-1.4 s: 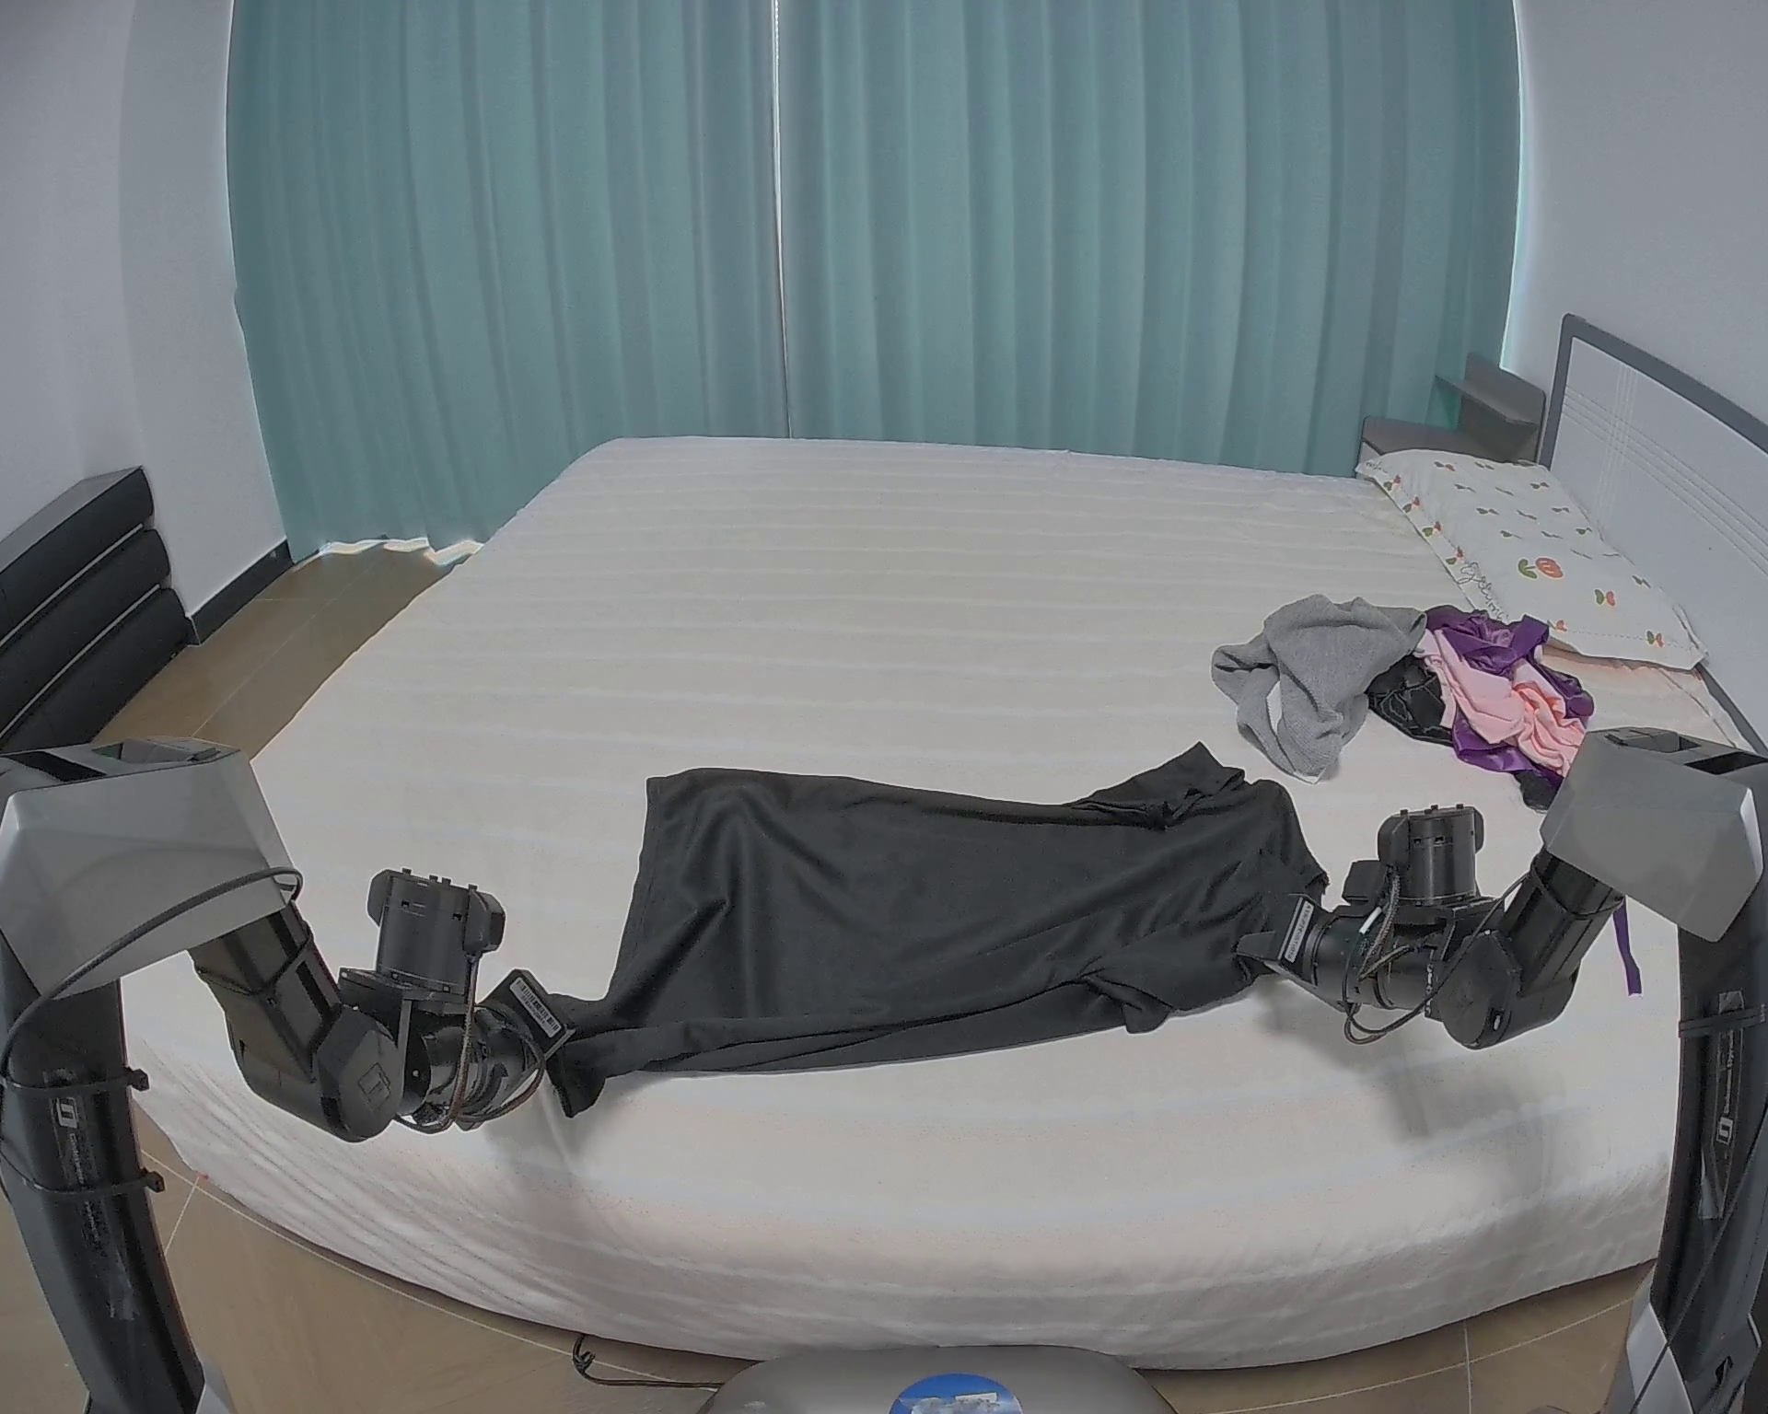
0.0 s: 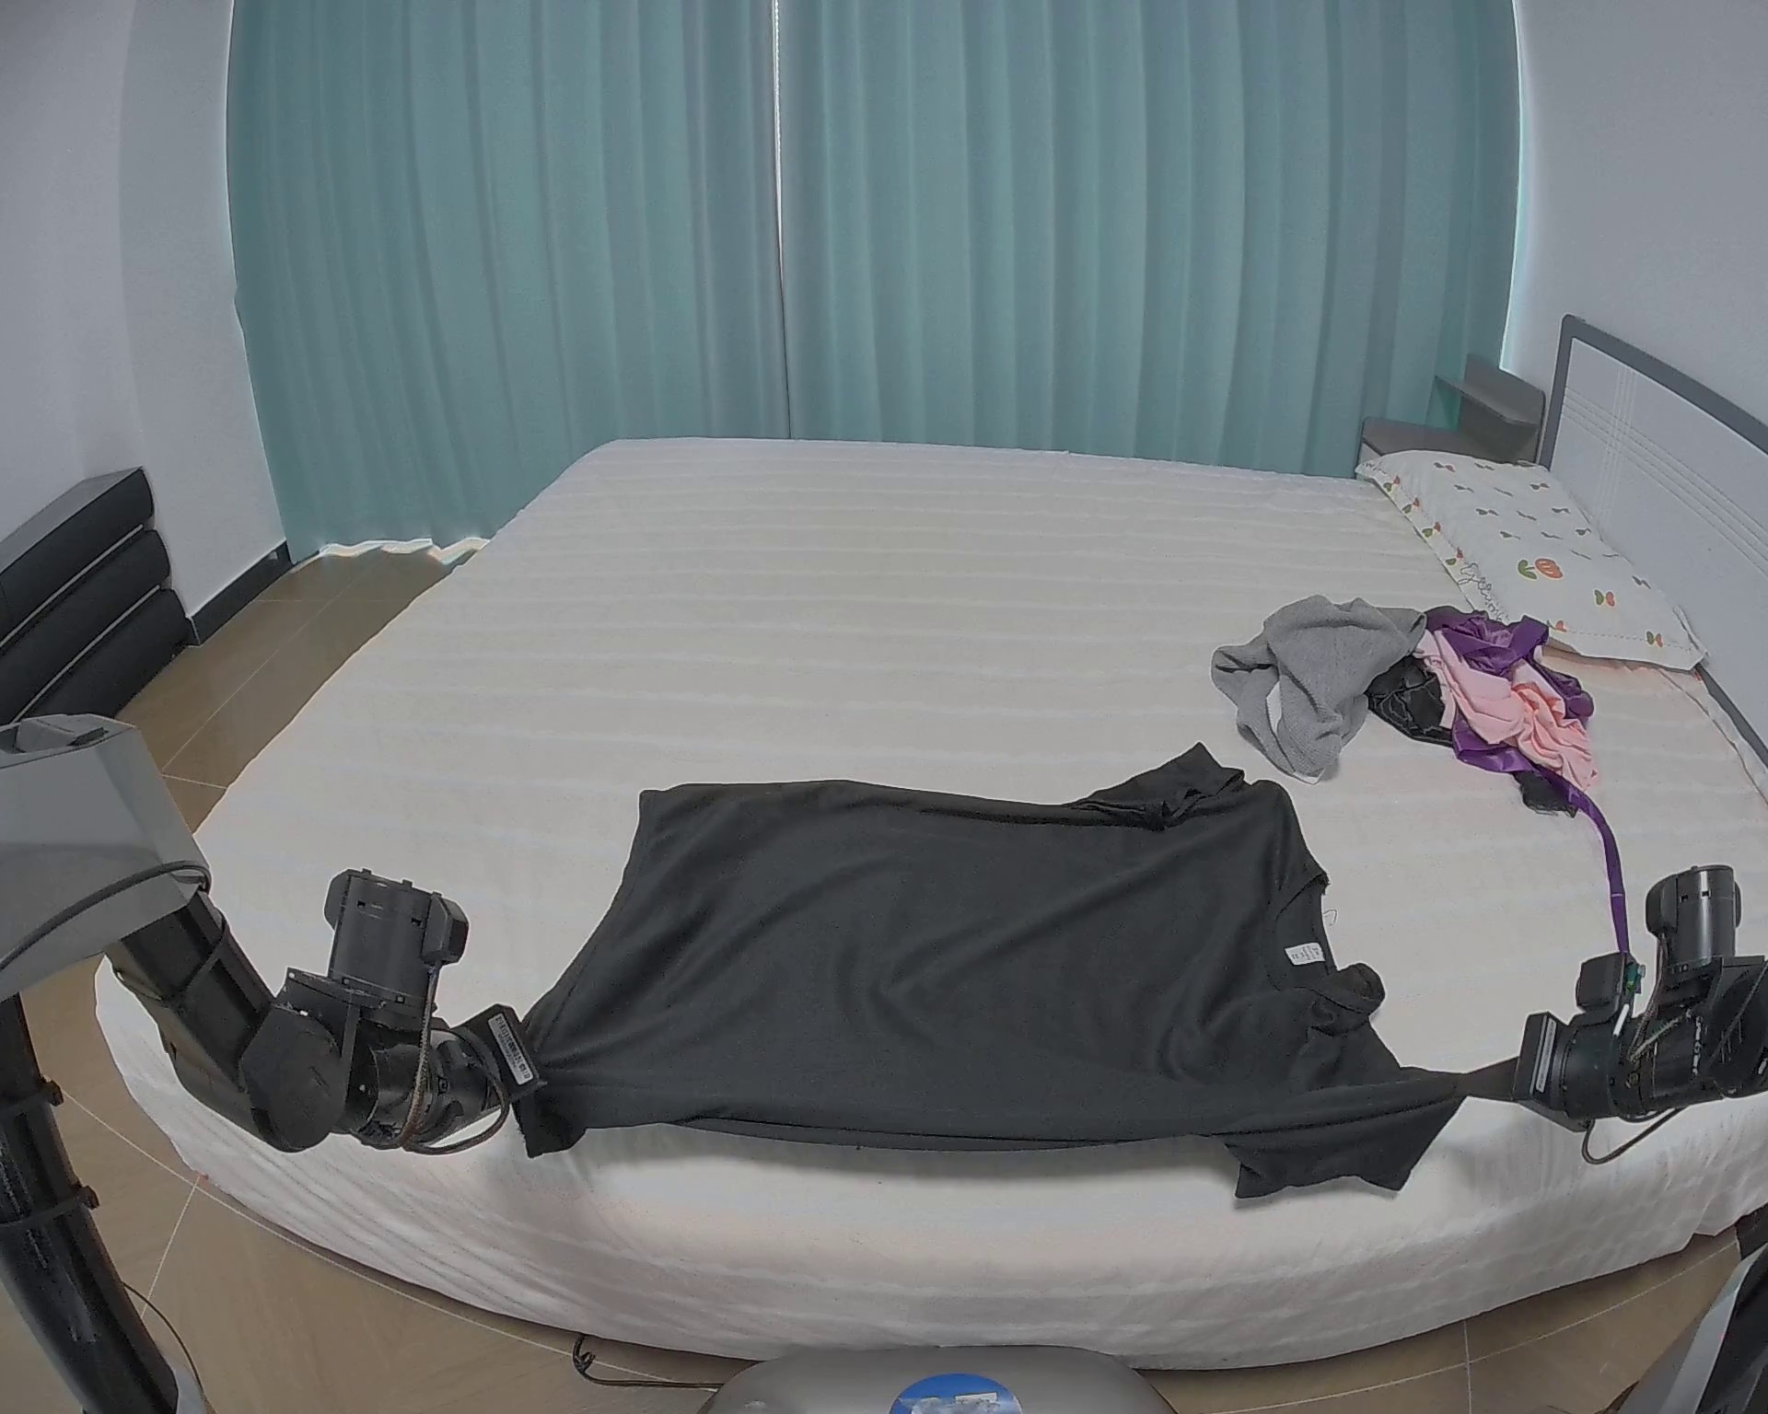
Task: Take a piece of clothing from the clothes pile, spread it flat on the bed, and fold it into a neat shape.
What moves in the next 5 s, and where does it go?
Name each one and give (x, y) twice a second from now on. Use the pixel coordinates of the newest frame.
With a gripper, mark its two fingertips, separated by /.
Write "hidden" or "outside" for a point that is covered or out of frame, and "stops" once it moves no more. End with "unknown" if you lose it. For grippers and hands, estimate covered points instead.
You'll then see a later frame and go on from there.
black T-shirt: (975, 980) (976, 998) (977, 1016) (978, 1030) (978, 1030) (978, 1030) (998, 1039) (1003, 1048) (998, 1051) stops
robot's left gripper: (508, 1082)/(514, 1078) (496, 1143)/(503, 1141) (503, 1166)/(510, 1164) (505, 1168)/(512, 1166) (503, 1167)/(510, 1165) (504, 1172)/(511, 1170) (504, 1173)/(511, 1172) (510, 1172)/(517, 1170) (464, 1177)/(578, 1148) (469, 1118)/(578, 1074) (466, 1109)/(572, 1060)
robot's right gripper: (1462, 1086)/(1466, 1087) (1468, 1166)/(1472, 1166) (1398, 1194)/(1471, 1190) (1342, 1143)/(1422, 1146) (1294, 1145)/(1375, 1152) (1327, 1147)/(1338, 1149) (1407, 1168)/(1411, 1168) (1426, 1196)/(1431, 1195) (1372, 1206)/(1444, 1190) (1384, 1121)/(1460, 1126) (1363, 1062)/(1434, 1091)

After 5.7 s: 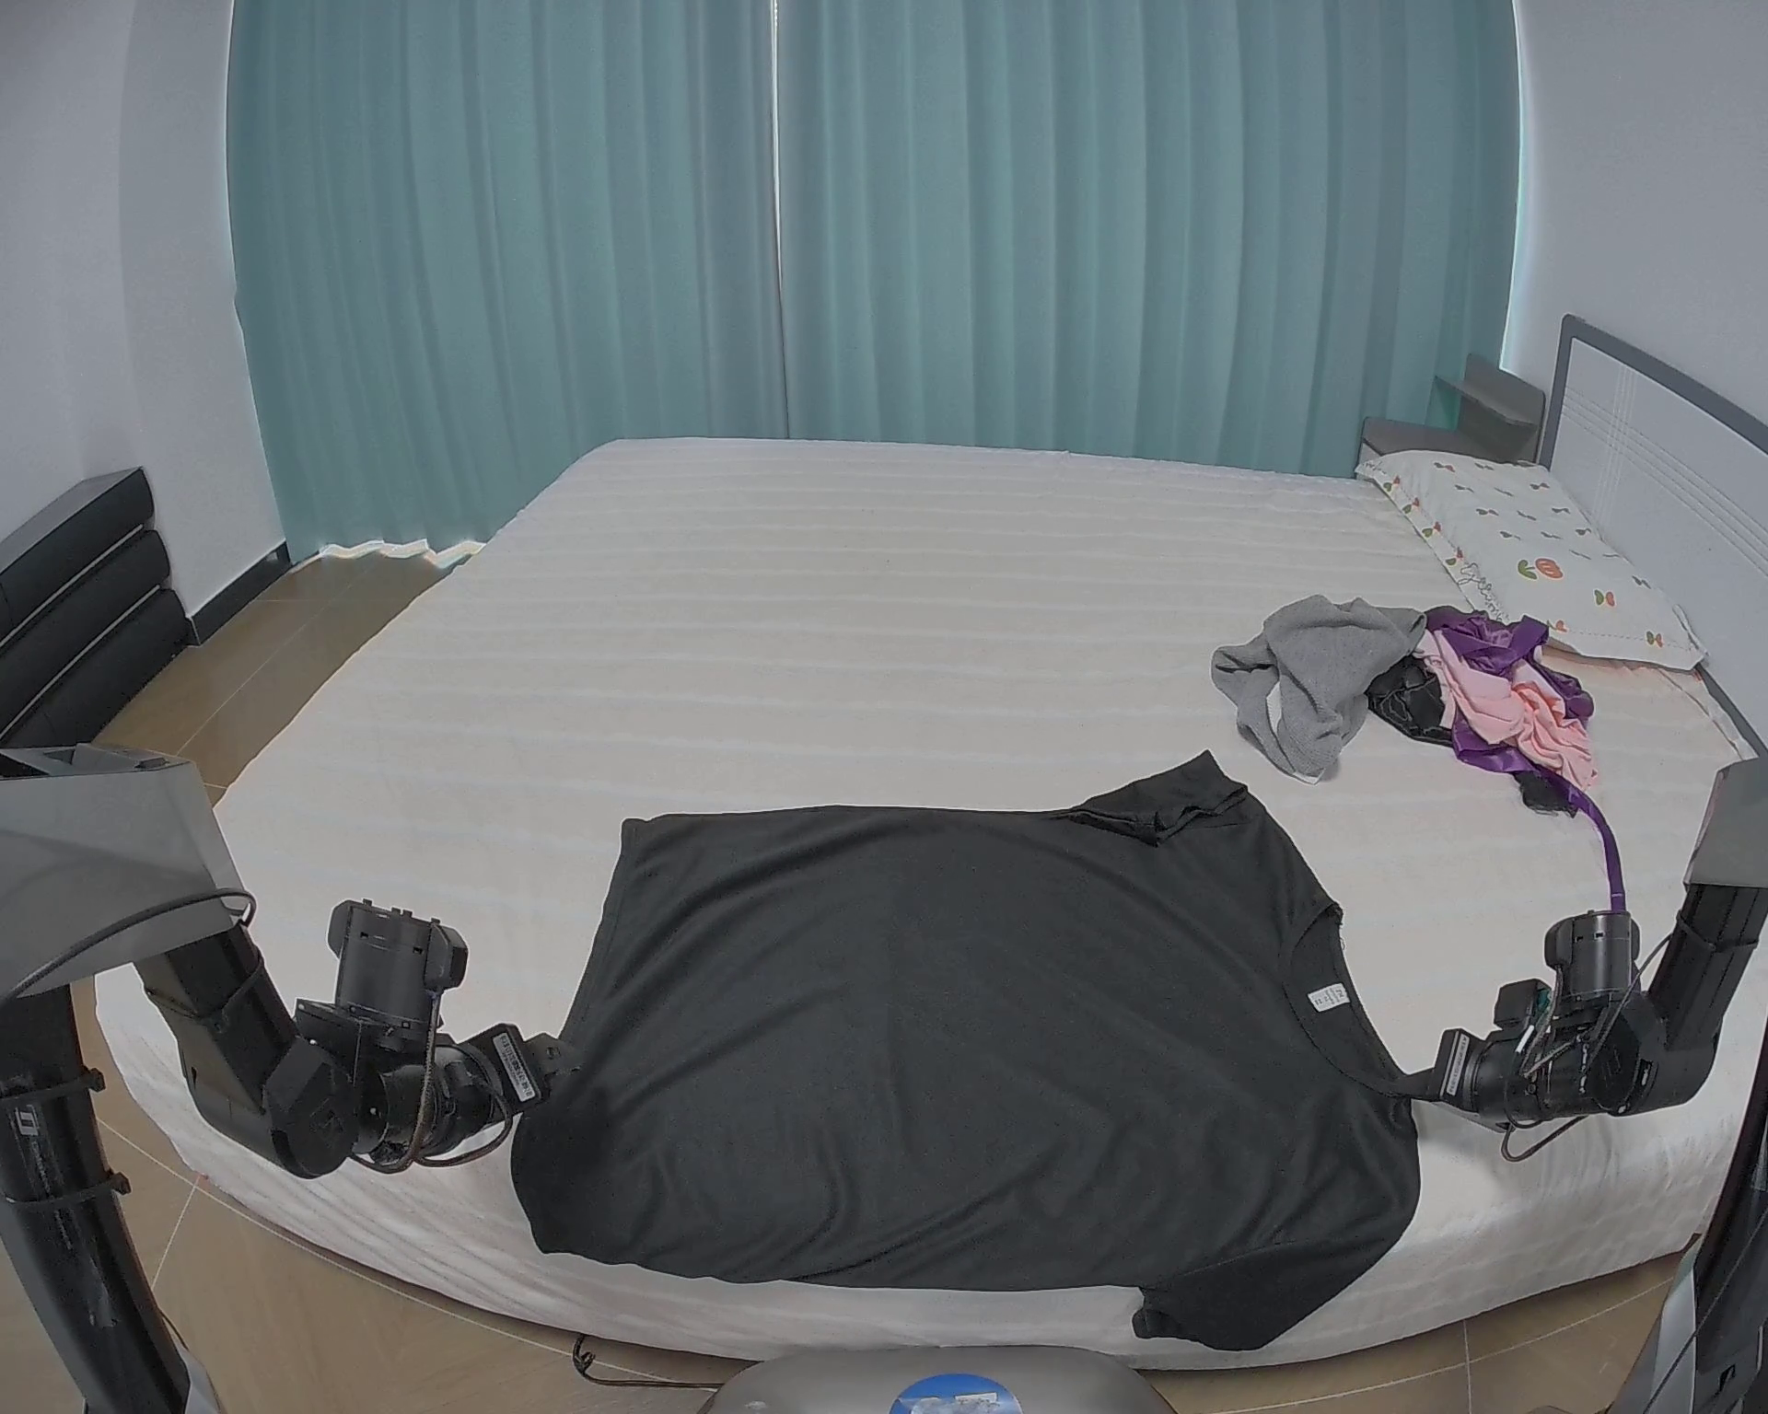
black T-shirt: (989, 1055) (994, 1055) (994, 1055) (1030, 1055) (1065, 1055) (1075, 1090) (1065, 1115) (1050, 1120) stops
robot's left gripper: (466, 1111)/(572, 1063) (469, 1116)/(575, 1068) (470, 1111)/(574, 1059) (470, 1094)/(569, 1033) (470, 1090)/(568, 1027) (483, 1090)/(582, 1025) (490, 1096)/(588, 1030) (496, 1082)/(592, 1011) (558, 950)/(645, 873) (639, 872)/(719, 801) (658, 904)/(739, 842)
robot's right gripper: (1399, 1089)/(1403, 1091) (1430, 1089)/(1434, 1090) (1411, 1083)/(1457, 1098) (1408, 1015)/(1477, 1054) (1402, 1003)/(1470, 1046) (1398, 1005)/(1466, 1047) (1395, 1009)/(1464, 1051) stops

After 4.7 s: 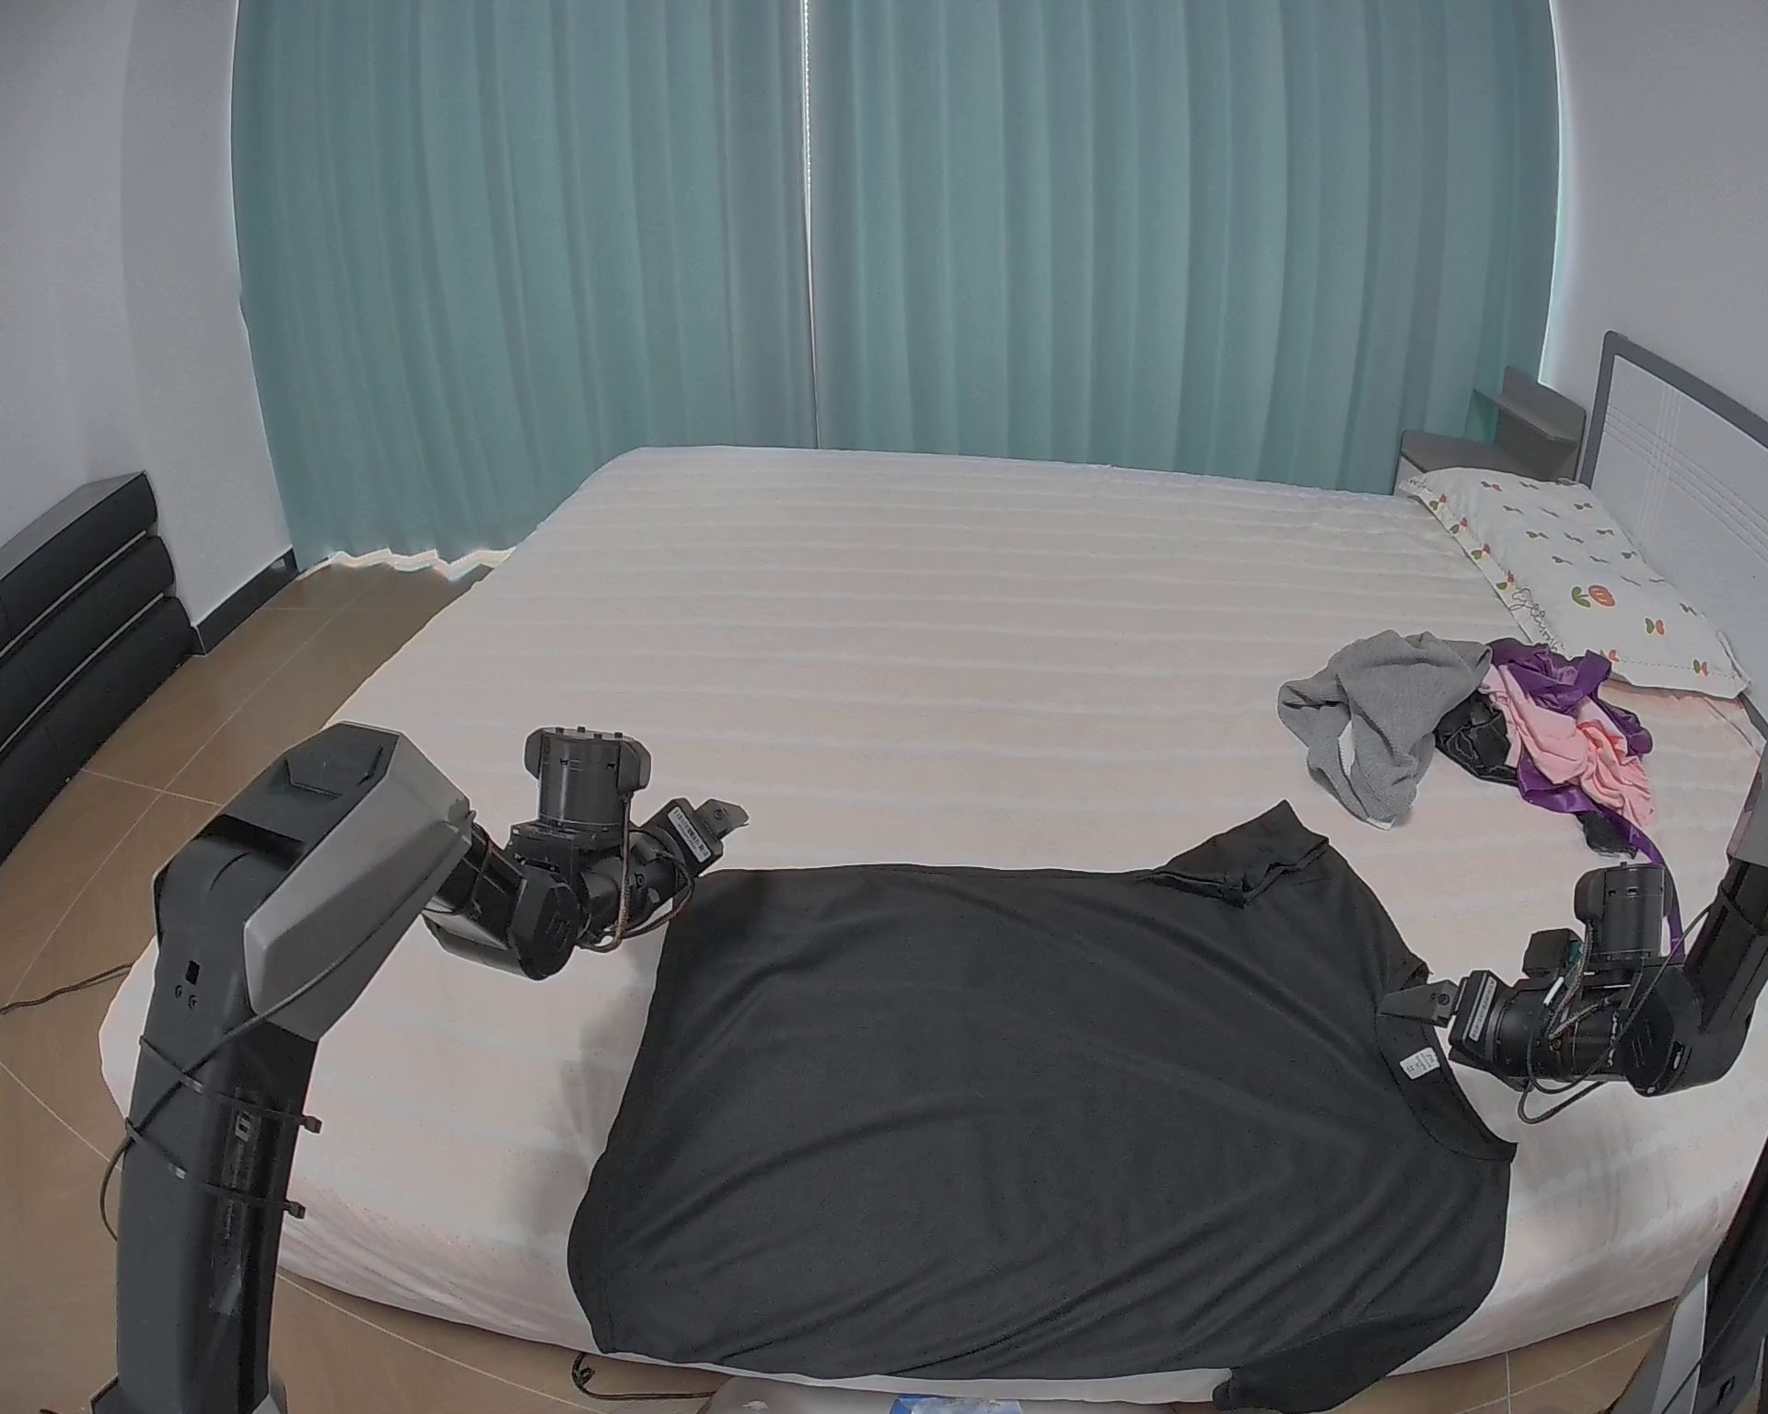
black T-shirt: (1050, 1124) (1050, 1124) (1044, 1118) (1039, 1114) (1039, 1116) (1039, 1118) (1039, 1110) (1039, 1069) (1038, 1043) (1036, 1050) (1036, 1063)
robot's left gripper: (652, 886)/(733, 820) (664, 910)/(739, 853) (680, 847)/(685, 843) (667, 817)/(672, 813) (668, 831)/(672, 827) (669, 847)/(674, 843) (668, 844)/(673, 840) (650, 823)/(655, 819) (649, 761)/(654, 757) (663, 804)/(672, 798) (605, 840)/(686, 784)
robot's right gripper: (1384, 1009)/(1452, 1054) (1385, 1010)/(1452, 1056) (1387, 998)/(1454, 1044) (1386, 921)/(1446, 979) (1331, 848)/(1396, 899) (1295, 853)/(1362, 899) (1327, 863)/(1331, 866) (1352, 801)/(1356, 804) (1367, 731)/(1371, 733) (1345, 784)/(1359, 795) (1313, 803)/(1375, 857)

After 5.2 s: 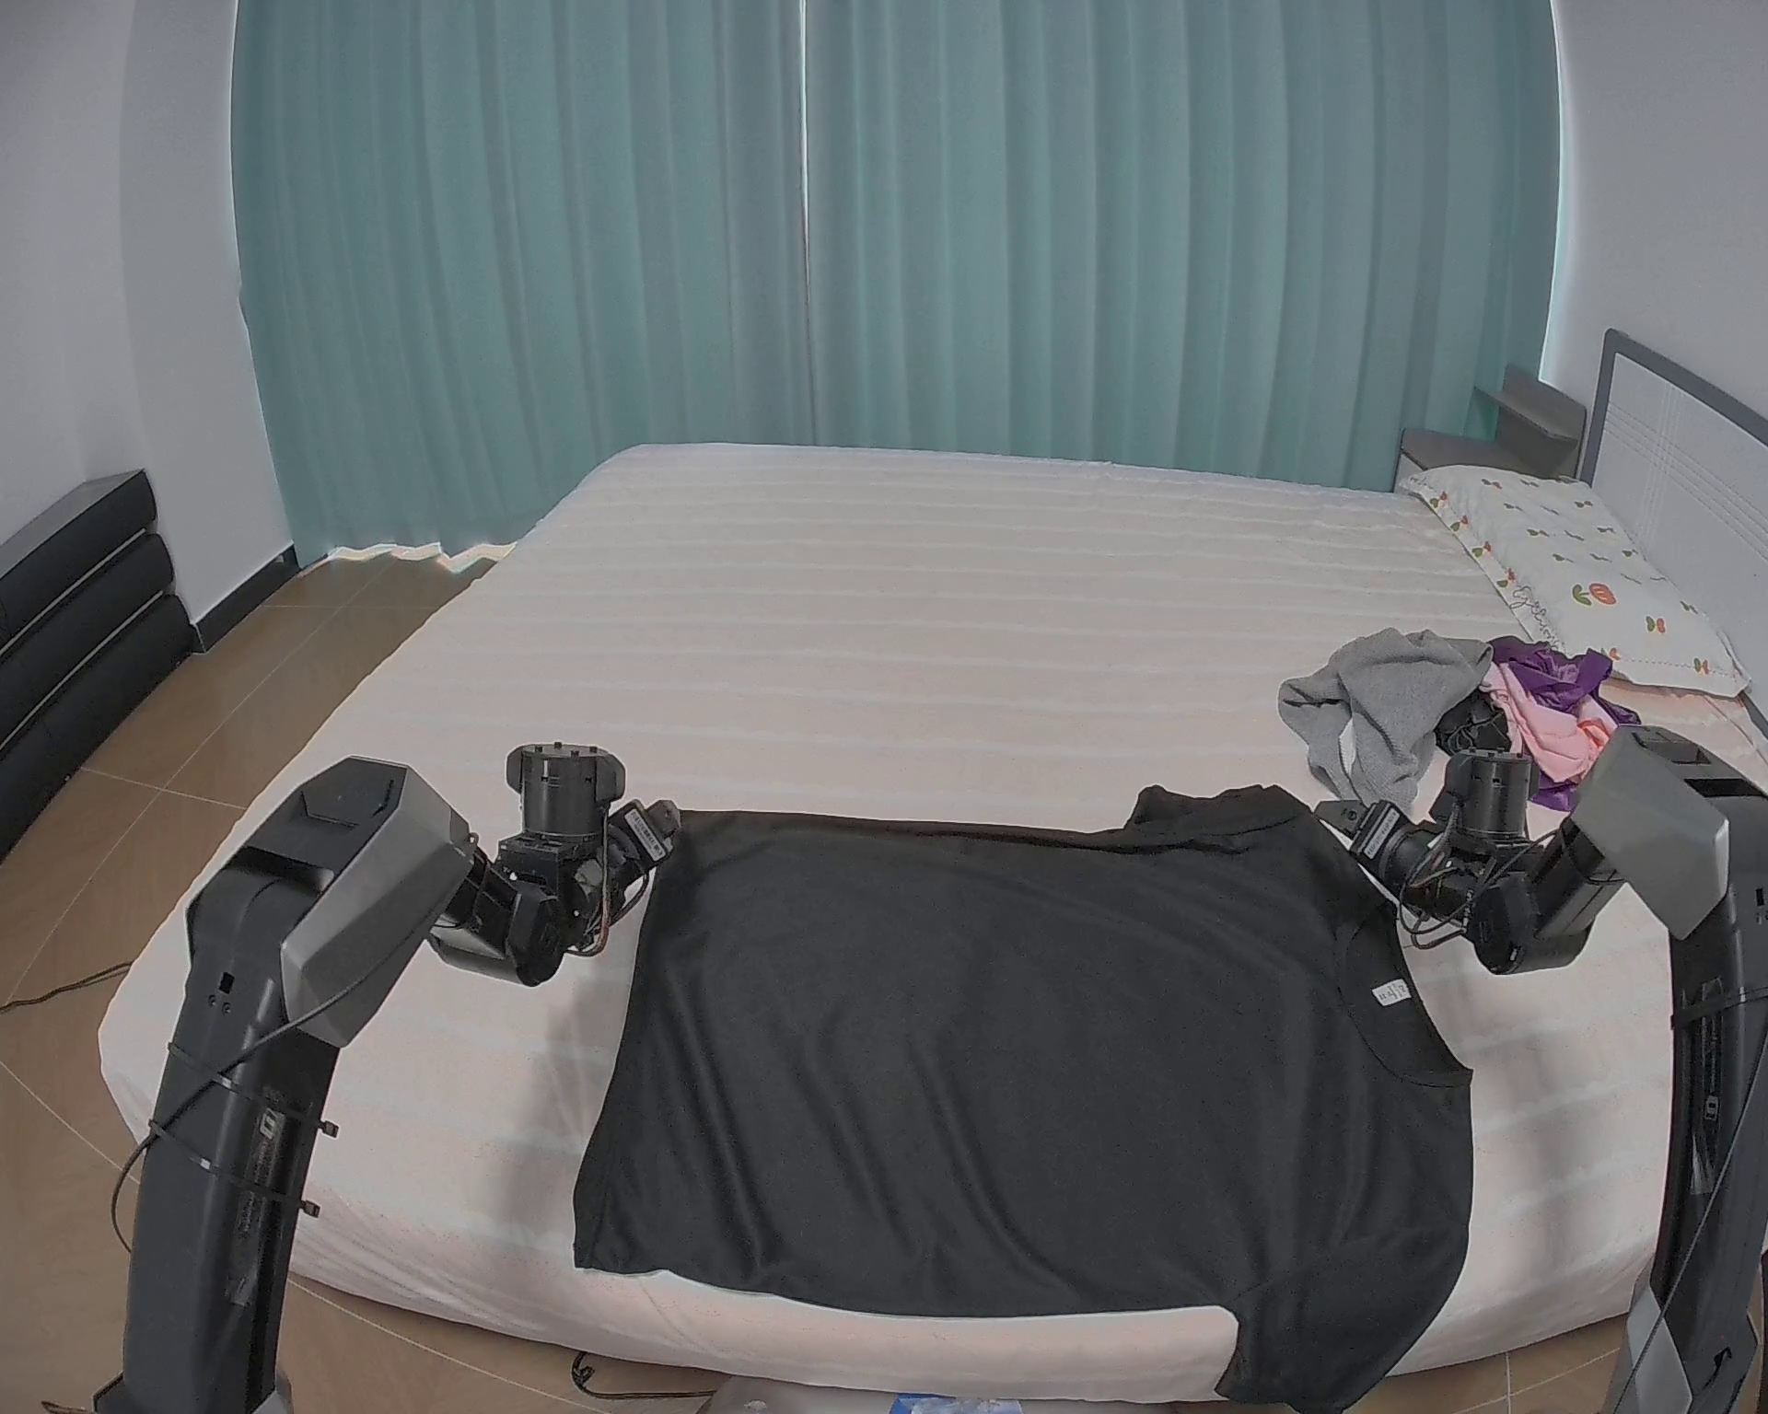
black T-shirt: (1036, 1063) (1036, 1063) (1036, 1049) (1028, 1018) (1019, 986) (992, 989) (992, 954) stops
robot's left gripper: (584, 867)/(668, 810) (541, 972)/(629, 902) (525, 1055)/(603, 971) (525, 1085)/(604, 1002) (531, 1097)/(613, 1015) (531, 1098)/(612, 1015) (530, 1119)/(613, 1038) (542, 1104)/(632, 1033) (576, 1085)/(584, 1080) (556, 1097)/(561, 1093) (544, 1098)/(549, 1095)
robot's right gripper: (1325, 812)/(1385, 870) (1372, 925)/(1428, 990) (1403, 997)/(1452, 1063) (1392, 977)/(1447, 1040) (1379, 987)/(1433, 1052) (1375, 1010)/(1430, 1071) (1371, 1027)/(1425, 1088) stops

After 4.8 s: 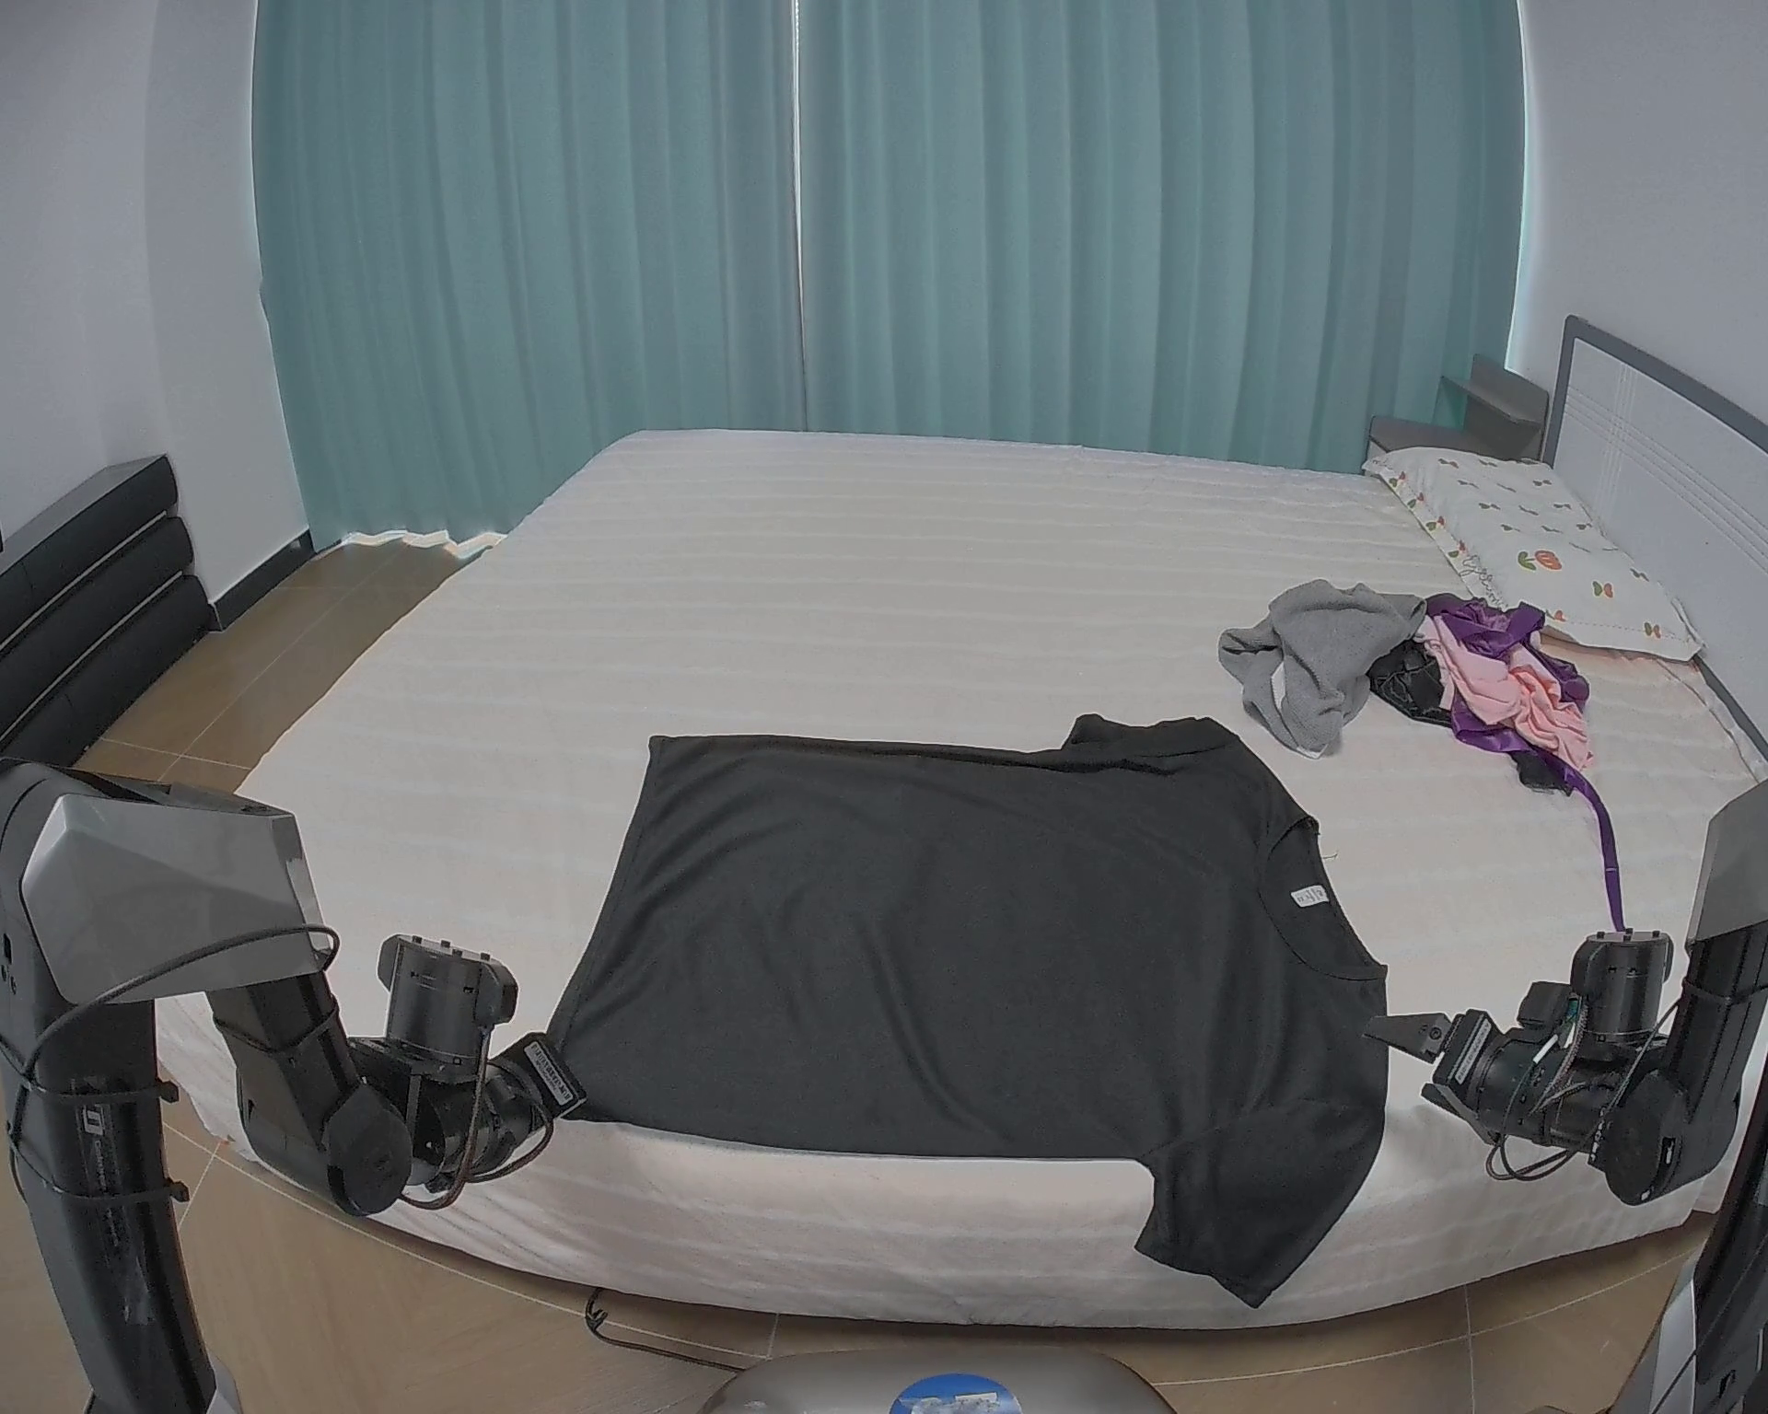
robot's right gripper: (1371, 1030)/(1426, 1090) (1356, 1034)/(1413, 1092) (1337, 1018)/(1394, 1077) (1360, 1023)/(1369, 1031) (1369, 975)/(1372, 978) (1367, 935)/(1370, 939) (1357, 946)/(1419, 997) (1347, 1055)/(1412, 1086) (1312, 1078)/(1374, 1109) (1306, 1079)/(1356, 1112) (1367, 1098)/(1370, 1100)

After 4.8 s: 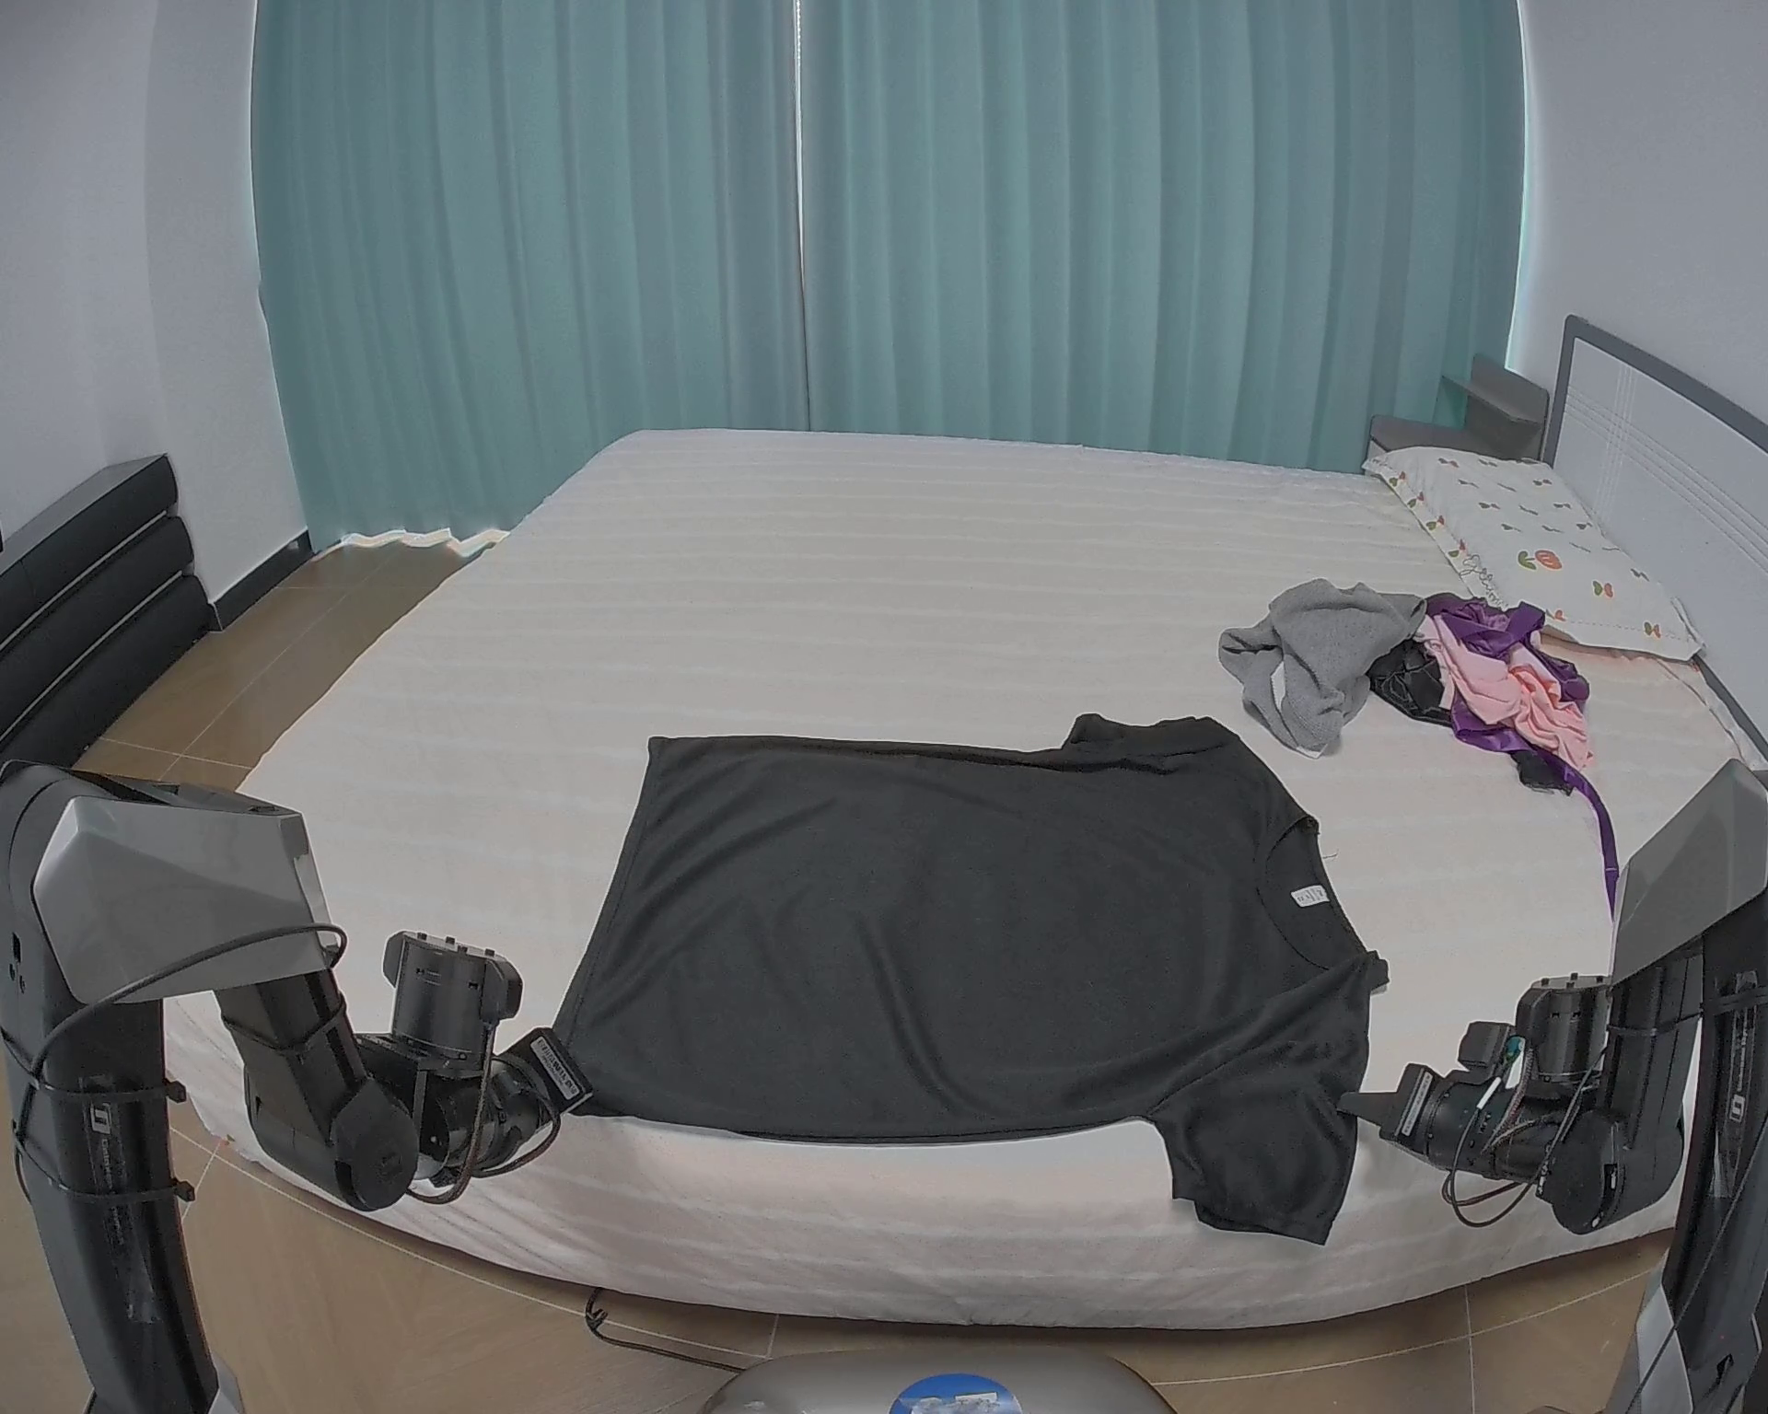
black T-shirt: (981, 939) (987, 942) (992, 947) (992, 961) (992, 975) (991, 992) (990, 1011) (990, 1009) (993, 965) (988, 957) (986, 953)
robot's left gripper: (556, 1090)/(561, 1087) (552, 1090)/(557, 1086) (544, 1108)/(549, 1105) (523, 1112)/(529, 1108) (516, 1136)/(522, 1134) (503, 1166)/(510, 1165) (490, 1202)/(497, 1202) (489, 1164)/(495, 1163) (492, 1028)/(499, 1027) (496, 1001)/(503, 999) (506, 984)/(512, 981)
robot's right gripper: (1345, 1102)/(1348, 1104) (1390, 1120)/(1393, 1121) (1407, 1141)/(1410, 1142) (1404, 1179)/(1407, 1179) (1408, 1209)/(1412, 1208) (1415, 1240)/(1419, 1239) (1421, 1251)/(1425, 1249) (1432, 1207)/(1436, 1206) (1442, 1080)/(1446, 1080) (1424, 1025)/(1428, 1025) (1417, 993)/(1421, 993)

